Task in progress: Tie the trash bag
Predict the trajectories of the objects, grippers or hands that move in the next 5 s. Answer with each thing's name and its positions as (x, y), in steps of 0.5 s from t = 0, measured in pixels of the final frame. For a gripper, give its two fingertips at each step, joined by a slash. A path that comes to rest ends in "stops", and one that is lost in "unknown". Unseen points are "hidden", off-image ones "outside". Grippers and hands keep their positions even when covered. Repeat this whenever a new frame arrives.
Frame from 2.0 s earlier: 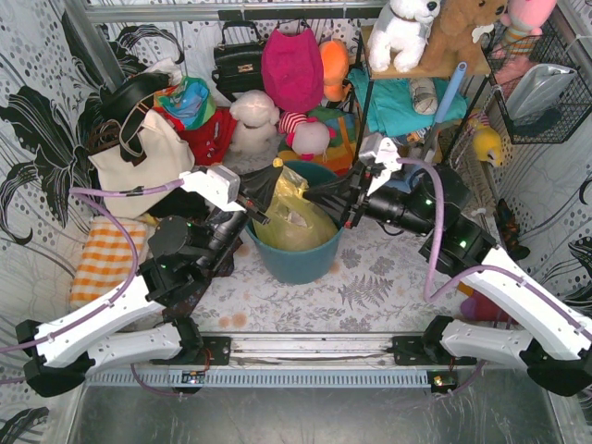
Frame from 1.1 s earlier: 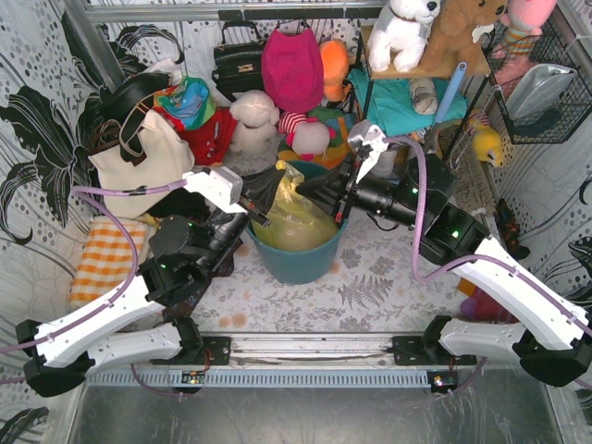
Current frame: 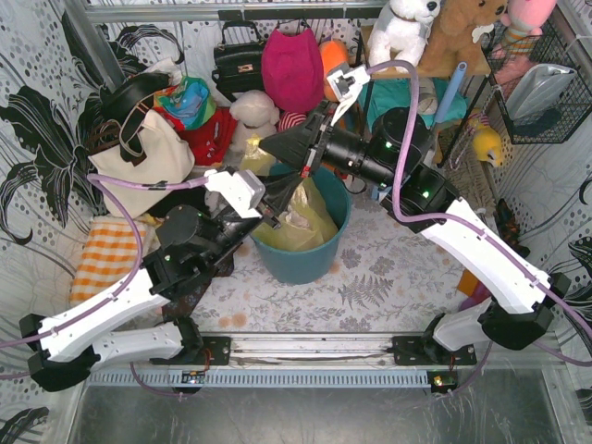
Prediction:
yellow plastic trash bag: (290, 206) (292, 211) (292, 213) (291, 213) (291, 213) (291, 212) (290, 209) (284, 200) (282, 196) (286, 197) (290, 199)
robot's left gripper: (304, 172)/(304, 172) (283, 165)/(283, 165) (275, 161)/(275, 161) (274, 157)/(274, 157) (277, 156)/(277, 156) (278, 156)/(278, 156) (280, 164)/(280, 164) (304, 181)/(304, 181) (335, 159)/(335, 159) (334, 158)/(334, 158) (331, 163)/(331, 163)
robot's right gripper: (261, 141)/(261, 141) (288, 160)/(288, 160) (290, 172)/(290, 172) (289, 188)/(289, 188) (275, 202)/(275, 202) (269, 200)/(269, 200) (285, 181)/(285, 181) (259, 103)/(259, 103) (226, 112)/(226, 112) (271, 116)/(271, 116) (297, 130)/(297, 130)

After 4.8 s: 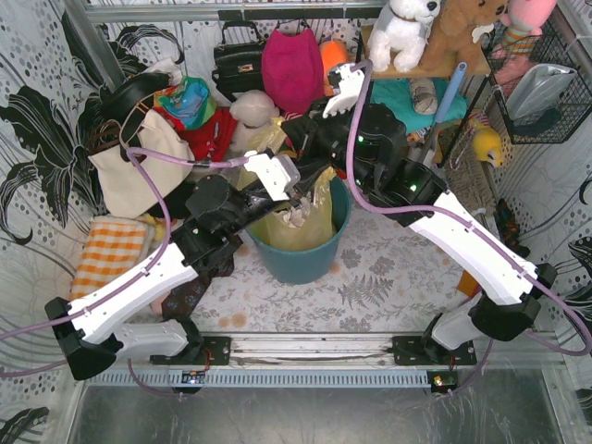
robot's left gripper: (330, 153)/(330, 153) (301, 156)/(301, 156) (293, 140)/(293, 140) (281, 134)/(281, 134) (278, 133)/(278, 133) (280, 136)/(280, 136) (280, 138)/(280, 138) (281, 143)/(281, 143) (247, 136)/(278, 155) (200, 122)/(231, 128) (257, 149)/(267, 161)
robot's right gripper: (284, 123)/(284, 123) (317, 129)/(317, 129) (300, 158)/(300, 158) (303, 163)/(303, 163) (297, 169)/(297, 169) (272, 192)/(272, 192) (268, 194)/(268, 194) (279, 183)/(279, 183) (281, 172)/(281, 172) (283, 175)/(283, 175) (285, 176)/(285, 176)

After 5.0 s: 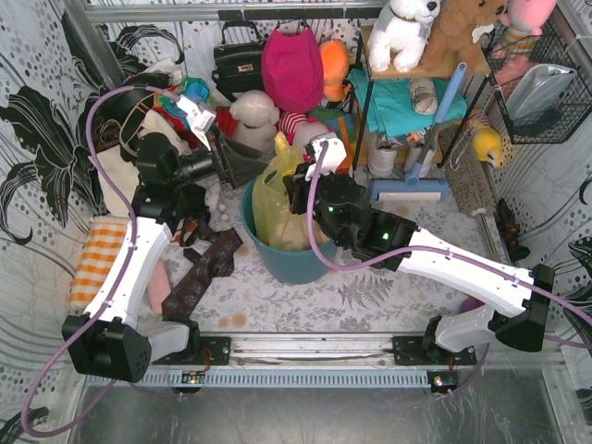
robot's left gripper: (258, 150)/(267, 162) (268, 162)/(272, 174) (285, 173)/(286, 176) (281, 179)/(281, 179) (277, 192)/(277, 192) (281, 205)/(281, 205) (281, 214)/(282, 217) (266, 200)/(274, 222) (244, 173)/(262, 197) (229, 152)/(251, 173) (258, 166)/(270, 189)
robot's right gripper: (285, 176)/(285, 176) (282, 180)/(282, 180) (286, 182)/(286, 182) (280, 188)/(280, 188) (274, 179)/(274, 179) (266, 181)/(266, 181) (267, 185)/(267, 185) (267, 188)/(267, 188) stops

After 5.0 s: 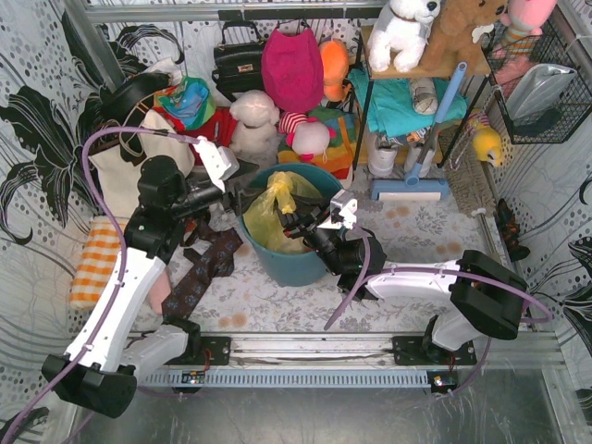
robot's left gripper: (258, 166)/(271, 189) (271, 191)/(271, 191) (266, 210)/(266, 210) (250, 163)/(263, 186) (257, 165)/(266, 186) (268, 184)/(269, 187) (265, 203)/(265, 203) (278, 222)/(278, 222) (277, 221)/(277, 222) (273, 219)/(275, 232) (247, 194)/(259, 216)
robot's right gripper: (270, 188)/(270, 188) (272, 187)/(272, 187) (272, 187)/(272, 187) (271, 187)/(271, 187) (271, 187)/(271, 187) (271, 186)/(271, 186) (270, 183)/(270, 183) (264, 181)/(264, 181) (256, 194)/(256, 194) (251, 201)/(251, 201) (247, 208)/(247, 208)

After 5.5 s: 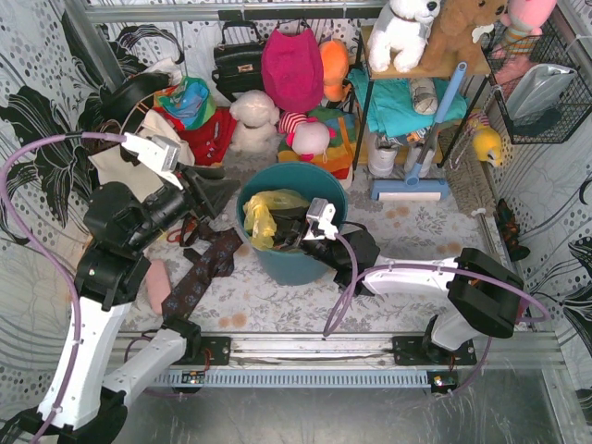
yellow plastic trash bag: (275, 217) (276, 215) (277, 214) (276, 214) (276, 214) (276, 214) (276, 214) (275, 213) (275, 217) (279, 227) (283, 237)
teal trash bin: (292, 224) (292, 223) (291, 221) (290, 221) (290, 221) (290, 221) (290, 221) (290, 221) (290, 225) (289, 234) (289, 244)
robot's left gripper: (225, 171)/(241, 181) (241, 191)/(251, 197) (257, 209)/(264, 216) (242, 206)/(256, 216) (230, 187)/(241, 192) (241, 189)/(249, 192) (247, 193)/(253, 196) (250, 194)/(250, 194) (247, 190)/(247, 190) stops
robot's right gripper: (246, 209)/(246, 209) (249, 202)/(249, 202) (250, 196)/(250, 196) (248, 199)/(248, 199) (247, 200)/(247, 200) (247, 201)/(247, 201) (247, 201)/(247, 201) (247, 201)/(247, 201) (256, 206)/(259, 202) (275, 212)/(281, 203) (274, 229)/(283, 208)

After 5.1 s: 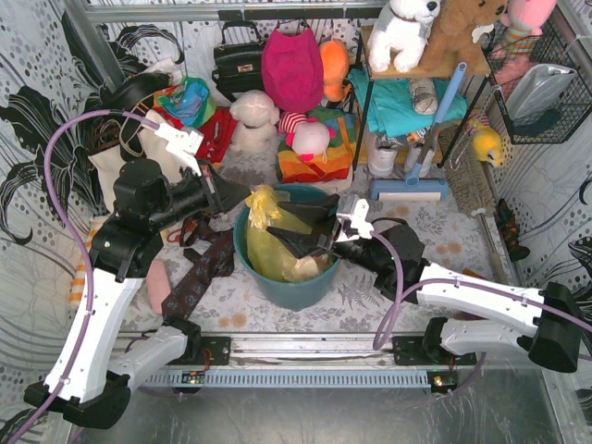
robot's left gripper: (249, 190)/(249, 190) (249, 189)/(249, 189) (246, 188)/(249, 190) (248, 207)/(260, 209) (256, 210)/(267, 213) (262, 208)/(267, 210) (262, 209)/(262, 209) (252, 199)/(252, 199) (243, 199)/(243, 199) (233, 179)/(233, 179) (236, 182)/(236, 182)
robot's right gripper: (267, 226)/(276, 205) (271, 207)/(271, 207) (291, 210)/(291, 210) (290, 216)/(290, 216) (289, 216)/(289, 216) (289, 217)/(289, 217) (291, 214)/(291, 214) (315, 207)/(315, 207) (333, 213)/(333, 213) (338, 194)/(338, 194) (362, 185)/(362, 185)

